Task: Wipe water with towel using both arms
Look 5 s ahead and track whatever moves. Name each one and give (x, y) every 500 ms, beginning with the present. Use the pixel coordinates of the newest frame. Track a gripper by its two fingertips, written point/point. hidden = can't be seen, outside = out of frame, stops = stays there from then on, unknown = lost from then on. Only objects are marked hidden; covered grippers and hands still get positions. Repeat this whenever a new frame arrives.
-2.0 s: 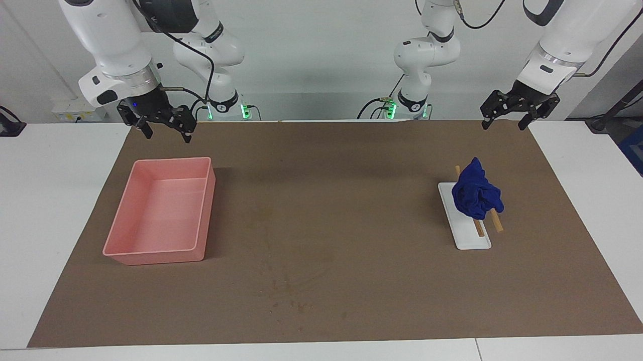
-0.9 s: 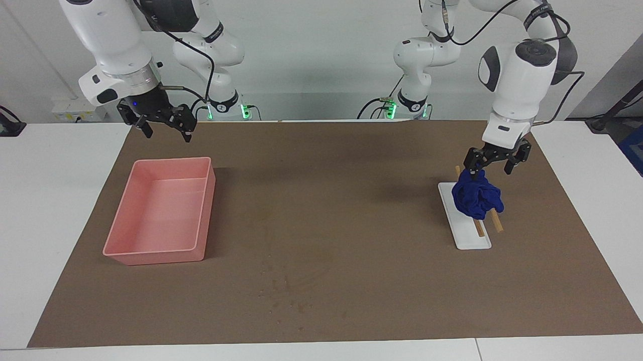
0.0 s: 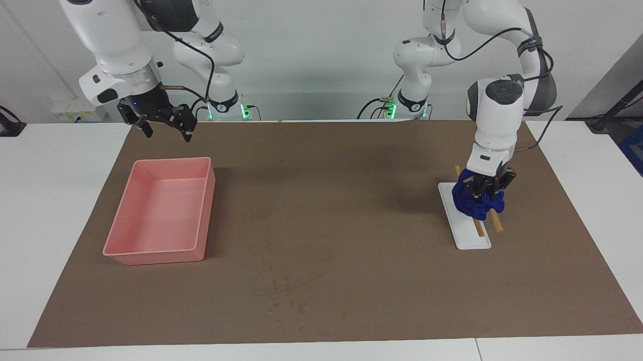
blue towel: (476, 196) (472, 189) (469, 178) (424, 180) (347, 185) (342, 139) (325, 153) (325, 127) (320, 137) (321, 131) (322, 141)
robot's left gripper: (479, 202)/(492, 199) (480, 191)/(484, 190) (477, 177)/(477, 175) (445, 159)/(443, 157) (377, 124)/(376, 122) (349, 112)/(349, 111) (336, 102)/(337, 102) (331, 90)/(333, 91) (331, 94)/(332, 95) (324, 96)/(325, 98) (324, 96)/(326, 98)
robot's right gripper: (152, 135)/(188, 139) (155, 132)/(191, 135) (156, 132)/(192, 135) (170, 130)/(206, 133) (197, 134)/(231, 130) (241, 133)/(267, 134) (273, 143)/(292, 150) (293, 148)/(304, 162) (307, 148)/(318, 169) (317, 148)/(327, 169) (337, 143)/(348, 162)

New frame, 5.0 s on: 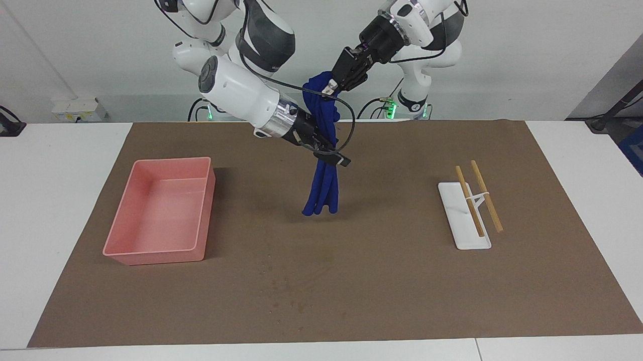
blue towel: (323, 141) (325, 132) (323, 147) (301, 190) (287, 181) (251, 184) (262, 178) (260, 192) (259, 202) (259, 215) (261, 242)
robot's left gripper: (324, 96)/(326, 98) (326, 98)/(328, 99) (347, 104)/(352, 107) (390, 124)/(402, 120) (440, 137)/(460, 127) (466, 133)/(496, 126) (469, 135)/(503, 134) stops
robot's right gripper: (337, 144)/(348, 162) (337, 162)/(339, 165) (323, 172)/(323, 173) (315, 176)/(316, 176) (272, 171)/(274, 172) (256, 157)/(258, 158) (254, 157)/(255, 158) (258, 188)/(260, 189) (259, 218)/(261, 218) (260, 245)/(262, 245) (264, 276)/(266, 276)

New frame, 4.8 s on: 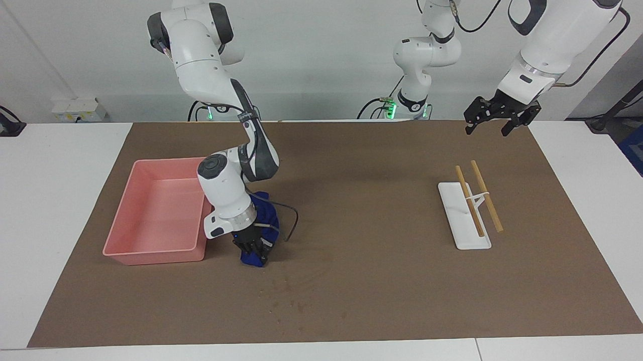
blue towel: (258, 228) (266, 264) (268, 282) (264, 261) (248, 203) (215, 169) (174, 179) (150, 190) (169, 190) (179, 193) (184, 195)
robot's right gripper: (262, 263)/(264, 263) (273, 293)/(274, 293) (280, 296)/(282, 296) (272, 254)/(275, 254) (254, 176)/(256, 176) (206, 152)/(208, 153) (144, 158)/(146, 158) (141, 174)/(143, 174) (170, 162)/(172, 163) (178, 172)/(183, 173) (165, 173)/(186, 176)

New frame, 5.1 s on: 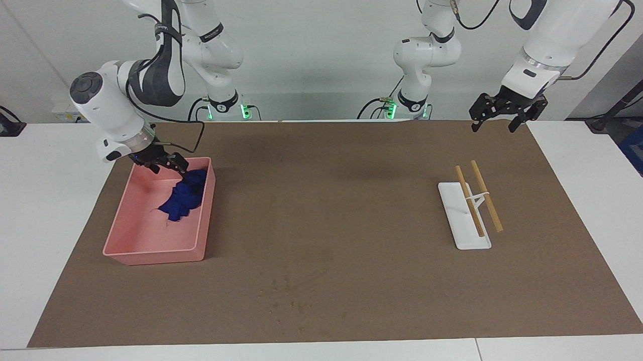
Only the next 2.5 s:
robot's right gripper: (158, 172)/(184, 176) (141, 153)/(175, 156) (150, 138)/(187, 139) (150, 131)/(187, 132) (145, 126)/(181, 128) (143, 127)/(179, 129)

